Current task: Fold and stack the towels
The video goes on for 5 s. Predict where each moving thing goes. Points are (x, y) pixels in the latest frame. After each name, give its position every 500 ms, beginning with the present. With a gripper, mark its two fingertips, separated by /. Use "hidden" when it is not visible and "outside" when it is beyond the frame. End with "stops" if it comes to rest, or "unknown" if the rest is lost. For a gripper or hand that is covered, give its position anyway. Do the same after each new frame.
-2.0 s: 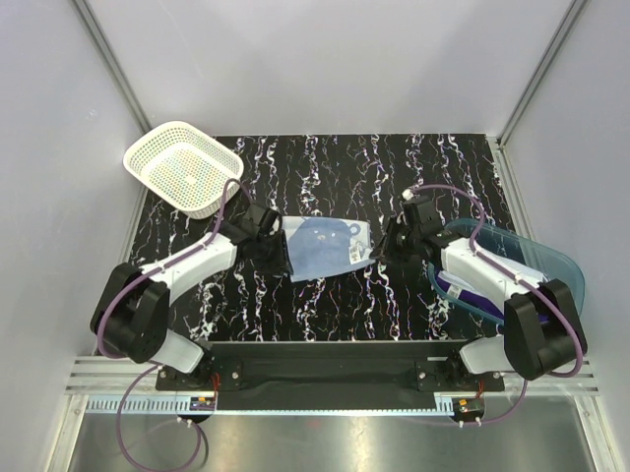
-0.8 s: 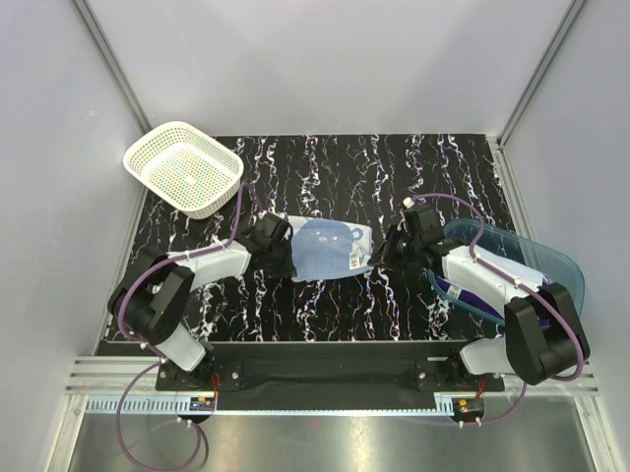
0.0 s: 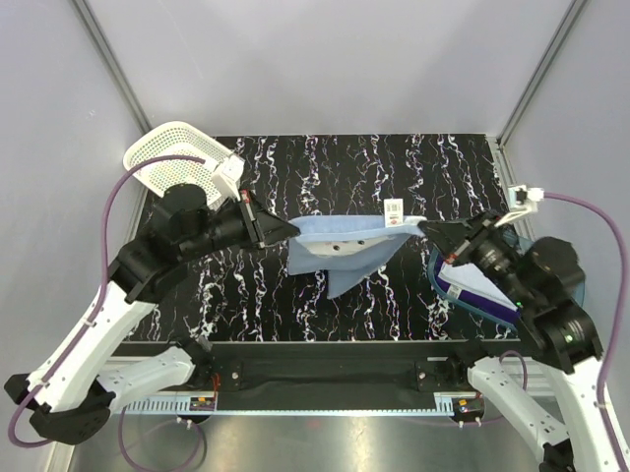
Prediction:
blue and white bear towel: (349, 250) (359, 231) (327, 220) (332, 209) (331, 223) (332, 230) (331, 234) (332, 238) (334, 245) (336, 251) (337, 256)
robot's left gripper: (299, 228)/(299, 228) (296, 169)/(296, 169) (289, 155)/(289, 155) (286, 168)/(286, 168) (288, 213)/(288, 213) (293, 246)/(293, 246) (294, 246)/(294, 246) (295, 267)/(295, 267) (298, 270)/(298, 270) (298, 278)/(298, 278) (296, 282)/(296, 282)
robot's right gripper: (421, 220)/(421, 220) (418, 155)/(418, 155) (370, 143)/(370, 143) (364, 158)/(364, 158) (371, 205)/(371, 205) (376, 230)/(376, 230) (377, 224)/(377, 224) (380, 251)/(380, 251) (383, 258)/(383, 258) (384, 265)/(384, 265) (387, 274)/(387, 274)

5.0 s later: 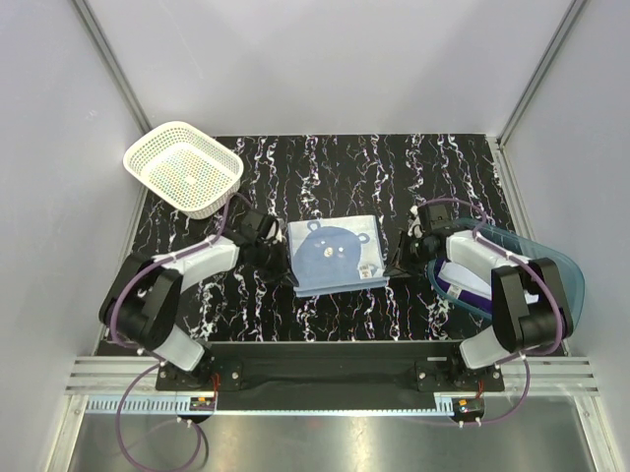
robot's left gripper: (296, 283)/(296, 283) (294, 297)/(299, 295) (290, 295)/(299, 293) (289, 292)/(298, 290) (291, 226)/(299, 223) (300, 228)/(307, 225) (292, 215)/(301, 214) (290, 224)/(299, 225) stops
robot's right gripper: (387, 274)/(387, 274) (384, 285)/(388, 287) (383, 275)/(391, 278) (383, 290)/(383, 290) (382, 262)/(385, 263) (374, 232)/(375, 232) (367, 223)/(377, 222) (373, 222)/(381, 220) (373, 228)/(377, 227) stops

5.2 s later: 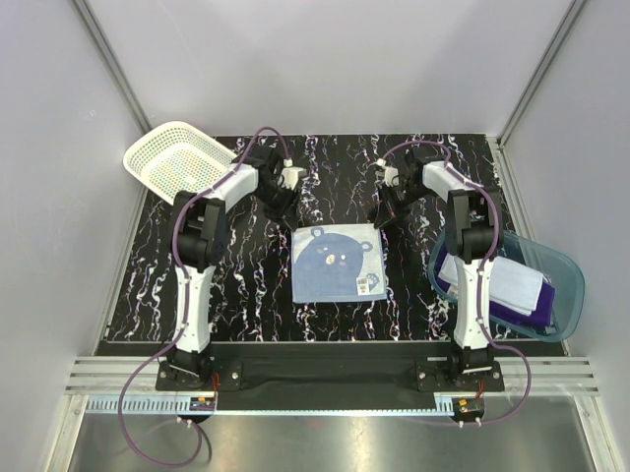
blue and white bear towel: (339, 264) (339, 264) (336, 263) (336, 263) (336, 263) (336, 263) (336, 261) (339, 253) (340, 245) (340, 248) (339, 256)
robot's left gripper: (288, 227)/(296, 229) (298, 233)/(302, 234) (292, 228)/(299, 230) (288, 217)/(295, 220) (290, 222)/(297, 225) (294, 225)/(296, 226) (298, 225)/(298, 225) (298, 210)/(298, 210) (296, 207)/(296, 207) (296, 214)/(296, 214) (293, 231)/(293, 231)
robot's right gripper: (376, 227)/(377, 227) (375, 227)/(376, 227) (375, 228)/(376, 227) (375, 228)/(376, 228) (375, 228)/(376, 228) (373, 226)/(377, 226) (376, 226)/(376, 226) (381, 215)/(381, 215) (384, 207)/(384, 207) (386, 212)/(386, 212) (382, 228)/(382, 228)

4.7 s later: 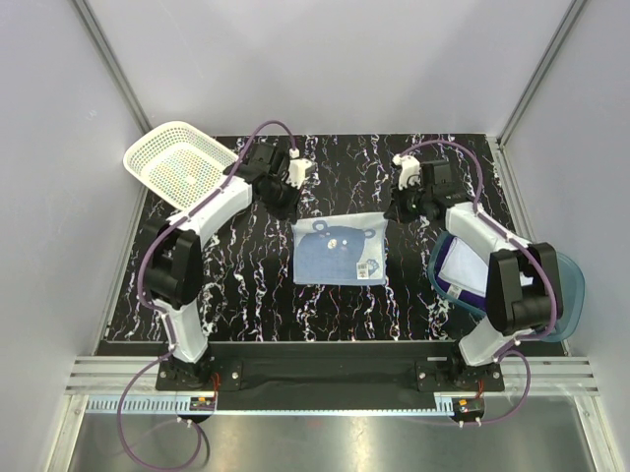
blue and white bear towel: (340, 250) (339, 262) (339, 265) (340, 268) stops
robot's left gripper: (295, 221)/(295, 221) (293, 244)/(293, 244) (295, 262)/(295, 262) (294, 276)/(297, 278) (298, 264)/(305, 266) (294, 279)/(302, 280) (301, 264)/(310, 264) (290, 260)/(303, 260) (294, 265)/(306, 264) (294, 274)/(305, 273) (290, 273)/(301, 272)
robot's right gripper: (386, 215)/(386, 215) (383, 241)/(383, 241) (385, 251)/(385, 251) (382, 268)/(388, 268) (375, 265)/(382, 266) (381, 267)/(385, 268) (375, 252)/(378, 252) (374, 245)/(388, 247) (371, 262)/(388, 265) (367, 265)/(378, 268) (372, 270)/(372, 270)

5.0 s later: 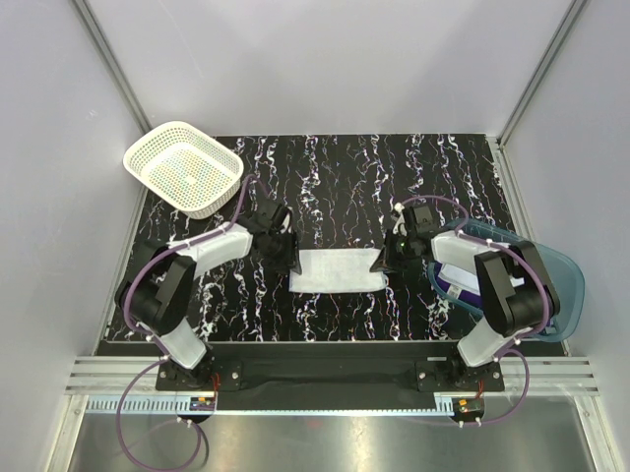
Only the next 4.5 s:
blue and white bear towel: (338, 270) (360, 267) (408, 257) (439, 253) (460, 255) (478, 263) (494, 272) stops
robot's left gripper: (288, 271)/(300, 270) (275, 233)/(290, 232) (275, 246)/(290, 246) (277, 250)/(292, 251) (278, 250)/(293, 252) (281, 248)/(295, 249) (286, 241)/(300, 243) (287, 238)/(301, 239) (286, 201)/(313, 209) (264, 201)/(292, 213)
robot's right gripper: (373, 270)/(373, 270) (395, 261)/(395, 261) (442, 247)/(442, 247) (481, 254)/(481, 254) (505, 258)/(505, 258) (523, 266)/(523, 266) (525, 265)/(546, 271) (520, 229)/(557, 248) (421, 197)/(447, 211) (430, 206)/(456, 212)

